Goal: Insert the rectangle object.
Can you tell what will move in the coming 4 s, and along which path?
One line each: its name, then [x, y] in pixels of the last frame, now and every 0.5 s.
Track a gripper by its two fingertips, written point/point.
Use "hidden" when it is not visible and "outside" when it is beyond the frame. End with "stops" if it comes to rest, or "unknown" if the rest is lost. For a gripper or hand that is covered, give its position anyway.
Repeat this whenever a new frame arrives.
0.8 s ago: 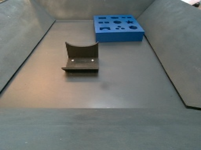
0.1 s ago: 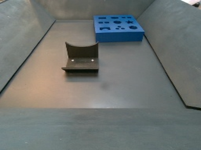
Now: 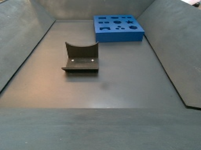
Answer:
light blue rectangular peg: hidden hidden hidden [108, 1] [106, 3] [103, 4] [103, 6] [103, 8] [103, 9]
robot gripper: outside outside outside outside outside [103, 1]/[103, 0] [103, 4]/[103, 3] [103, 6]/[103, 5] [103, 8]/[103, 6]

